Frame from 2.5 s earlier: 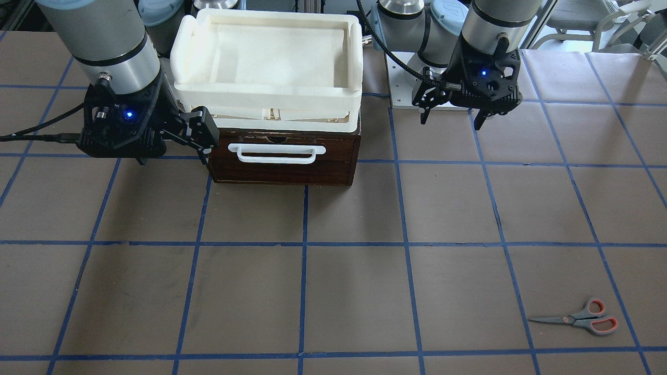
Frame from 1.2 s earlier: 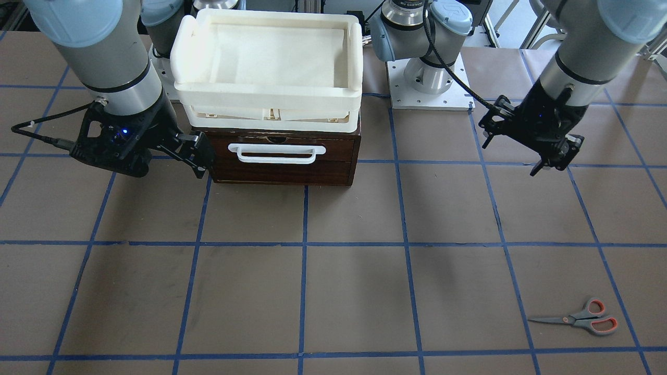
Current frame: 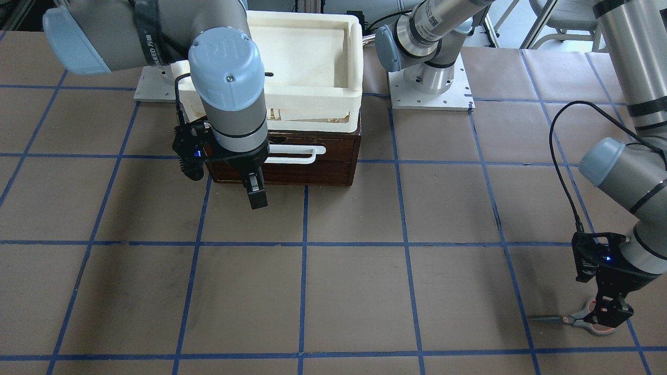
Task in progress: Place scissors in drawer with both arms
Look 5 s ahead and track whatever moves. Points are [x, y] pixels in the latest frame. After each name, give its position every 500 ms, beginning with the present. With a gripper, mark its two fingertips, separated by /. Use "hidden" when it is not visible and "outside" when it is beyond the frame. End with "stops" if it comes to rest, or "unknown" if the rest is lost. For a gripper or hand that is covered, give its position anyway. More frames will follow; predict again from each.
robot's left gripper: [586, 319]/[578, 281] [578, 329]/[573, 291] [586, 330]/[575, 292] [583, 341]/[569, 303] [578, 342]/[567, 303] [579, 340]/[568, 303] [578, 337]/[568, 302] [576, 330]/[569, 303] [573, 325]/[569, 309] [576, 325]/[572, 309] [581, 326]/[576, 309]
robot's right gripper: [255, 196]/[246, 156] [275, 200]/[273, 160] [280, 199]/[280, 159] [277, 192]/[277, 153] [276, 191]/[276, 152] [276, 192]/[276, 153] [276, 192]/[276, 154] [277, 194]/[276, 156] [277, 194]/[276, 156] [278, 202]/[277, 164] [279, 209]/[276, 170]

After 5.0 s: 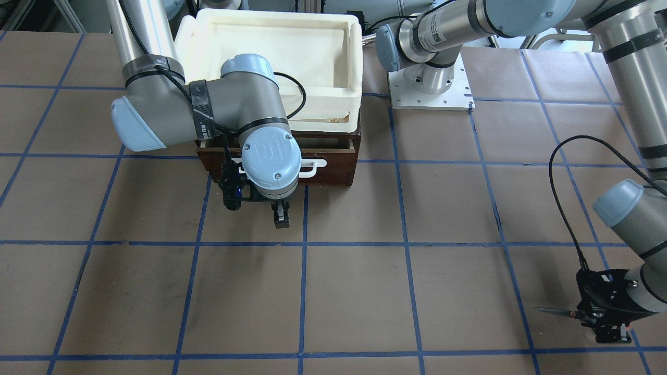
grey and orange scissors: [592, 315] [577, 304] [562, 293] [544, 280] [517, 260] [502, 250] [495, 245] [487, 241] [471, 230] [456, 220] [447, 215]
wooden drawer with white handle: [278, 136] [278, 141] [277, 146] [276, 151] [275, 158] [274, 163] [273, 167] [273, 171] [272, 175] [271, 179] [271, 181]
robot's left gripper: [581, 326]/[576, 309] [570, 319]/[565, 302] [562, 313]/[558, 296] [539, 294]/[534, 277] [509, 270]/[505, 253] [498, 262]/[494, 244] [491, 257]/[487, 240] [481, 252]/[477, 235] [466, 239]/[463, 222] [450, 231]/[446, 214] [438, 226]/[435, 209]
robot's right gripper: [279, 208]/[276, 170] [280, 214]/[275, 176] [281, 221]/[275, 183] [282, 231]/[276, 191] [278, 240]/[272, 200] [274, 247]/[268, 207] [273, 253]/[267, 212] [274, 258]/[266, 218] [269, 261]/[261, 220] [270, 268]/[262, 227] [271, 271]/[262, 230]

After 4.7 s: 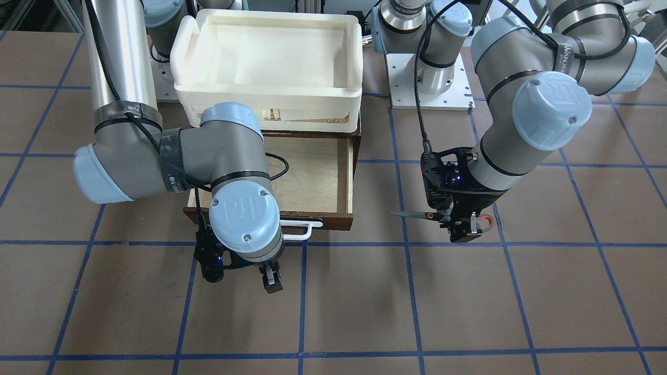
grey and orange scissors: [450, 217] [446, 214] [444, 213] [427, 204] [393, 188] [361, 172] [337, 172] [313, 173] [295, 174] stops
robot's left gripper: [442, 228]/[439, 211] [438, 225]/[434, 208] [436, 224]/[433, 207] [431, 218]/[428, 201] [385, 196]/[383, 180] [330, 173]/[328, 158] [310, 175]/[308, 161] [293, 181]/[292, 167] [291, 184]/[290, 170] stops
robot's right gripper: [271, 270]/[262, 228] [270, 271]/[261, 230] [266, 259]/[256, 216] [250, 239]/[226, 199] [193, 220]/[149, 190] [155, 202]/[99, 190] [139, 187]/[76, 186] [150, 170]/[89, 169] [161, 157]/[103, 157] [159, 147]/[102, 147] [157, 130]/[100, 128]

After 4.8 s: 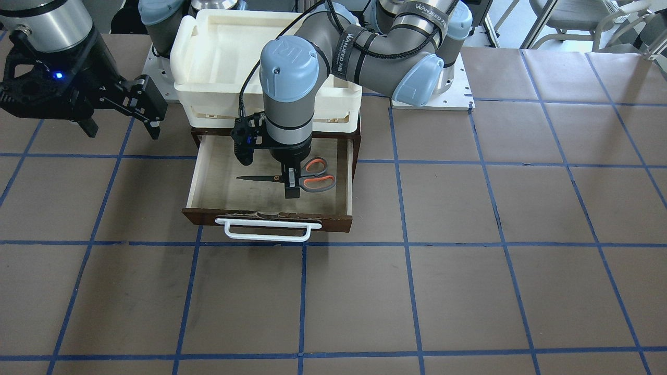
robot's left gripper: [290, 188]/[289, 174] [289, 188]/[288, 174] [291, 188]/[290, 173] [291, 187]/[290, 173] [290, 187]/[290, 173] [290, 187]/[289, 173] [289, 188]/[288, 172] [289, 188]/[288, 170] [287, 186]/[285, 166] [297, 179]/[293, 156] [381, 180]/[358, 152]
robot's right gripper: [156, 134]/[98, 132] [158, 129]/[101, 126] [160, 127]/[103, 125] [163, 122]/[107, 120] stops

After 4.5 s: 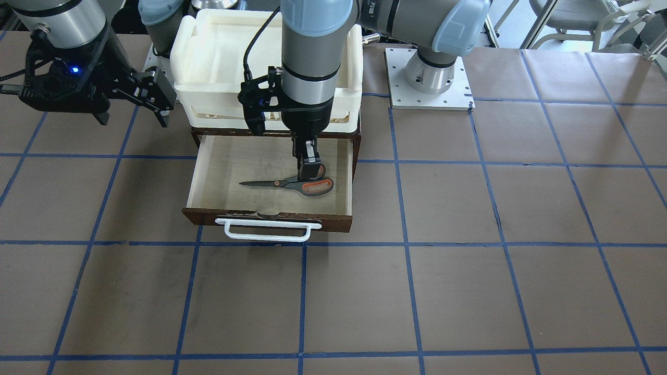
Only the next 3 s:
robot's left gripper: [303, 180]/[298, 156] [388, 178]/[363, 150] [440, 138]/[389, 121] [484, 117]/[431, 110] [478, 112]/[426, 108] stops

